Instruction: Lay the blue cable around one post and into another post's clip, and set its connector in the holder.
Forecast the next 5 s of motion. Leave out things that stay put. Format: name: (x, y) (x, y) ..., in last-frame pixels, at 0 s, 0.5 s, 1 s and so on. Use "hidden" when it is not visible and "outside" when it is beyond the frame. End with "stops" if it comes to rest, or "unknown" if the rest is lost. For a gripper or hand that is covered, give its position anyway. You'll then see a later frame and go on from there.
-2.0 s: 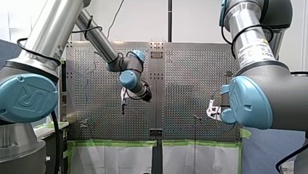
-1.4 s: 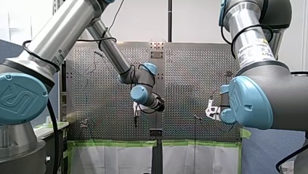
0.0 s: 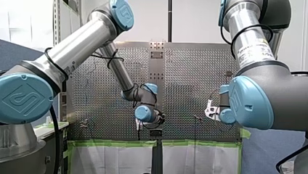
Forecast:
robot's left gripper: (163, 119) (163, 128) (163, 129) (166, 134) (168, 135) (168, 132) (166, 132) (164, 136) (166, 136) (168, 136) (168, 136)

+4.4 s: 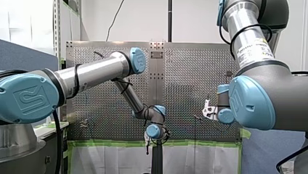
robot's right gripper: (220, 113) (222, 113) (222, 113) (222, 113) (222, 113) (223, 113) (225, 113) (225, 113) (227, 113) stops

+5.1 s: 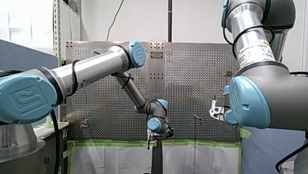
robot's left gripper: (172, 134) (171, 132) (170, 133) (170, 133) (169, 133) (168, 135) (166, 137) stops
robot's right gripper: (228, 113) (228, 114) (227, 114) (225, 114) (223, 115) (221, 114) stops

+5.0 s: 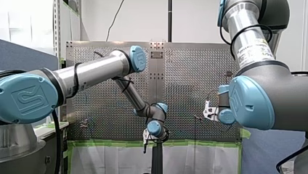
robot's left gripper: (166, 138) (172, 130) (174, 129) (180, 129) (180, 127) (180, 125) (179, 126) (179, 128) (178, 125) (179, 126) (175, 126)
robot's right gripper: (221, 113) (222, 113) (232, 114) (236, 113) (238, 112) (239, 111) (240, 112) (240, 110) (240, 109) (238, 111) (237, 106)

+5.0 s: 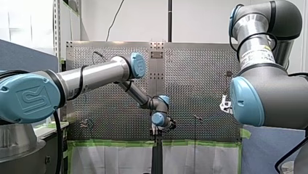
robot's left gripper: (175, 126) (174, 121) (172, 122) (172, 123) (175, 124) (178, 118) (178, 121) (184, 128) (193, 121) (193, 121) (189, 121)

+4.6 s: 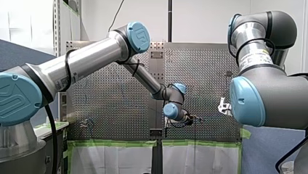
robot's left gripper: (192, 121) (189, 121) (189, 121) (189, 121) (189, 122) (187, 115) (184, 104) (174, 93) (169, 84) (162, 75) (153, 76)

